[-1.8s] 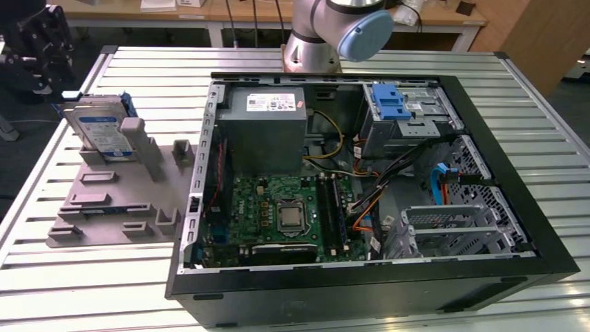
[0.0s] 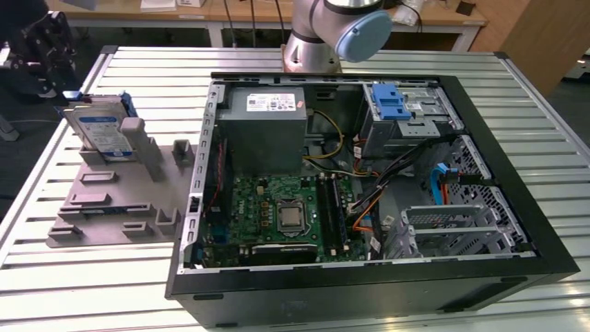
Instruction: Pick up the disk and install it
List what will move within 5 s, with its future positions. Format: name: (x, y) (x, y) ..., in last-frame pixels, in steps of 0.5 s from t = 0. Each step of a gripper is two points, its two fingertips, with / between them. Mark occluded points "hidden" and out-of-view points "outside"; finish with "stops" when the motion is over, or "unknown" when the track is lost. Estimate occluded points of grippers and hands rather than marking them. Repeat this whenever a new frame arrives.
gripper: (73, 86)/(61, 104) (74, 88)/(62, 106) (75, 90)/(63, 109) (77, 93)/(65, 111) (77, 95)/(67, 110) (77, 96)/(68, 111) (79, 97)/(68, 114) (81, 100)/(70, 117) (83, 103)/(72, 120) stops

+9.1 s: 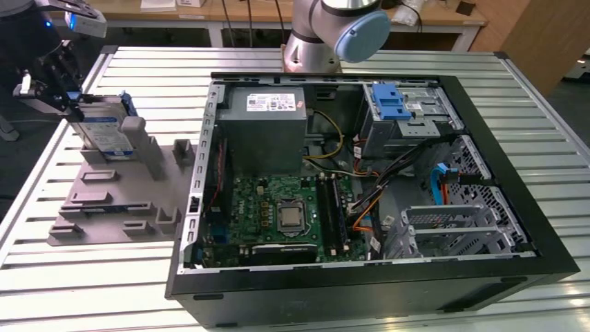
gripper: (81, 109)/(75, 120) (81, 109)/(75, 120) (81, 109)/(75, 120) (80, 107)/(74, 118) (79, 105)/(73, 117) (78, 105)/(72, 116) (78, 104)/(72, 115) (76, 102)/(70, 113) stops

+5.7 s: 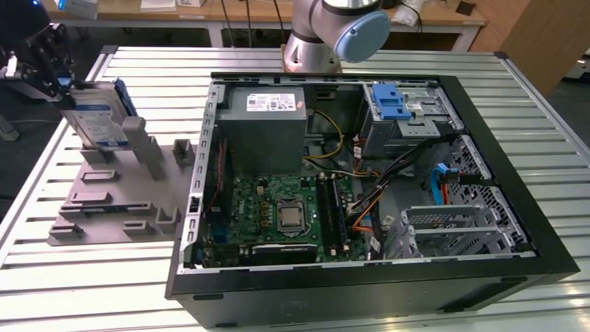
gripper: (73, 96)/(66, 107) (71, 94)/(65, 105) (71, 93)/(64, 104) (70, 92)/(63, 103) (69, 90)/(62, 101) (68, 89)/(61, 100) (67, 88)/(60, 99) stops

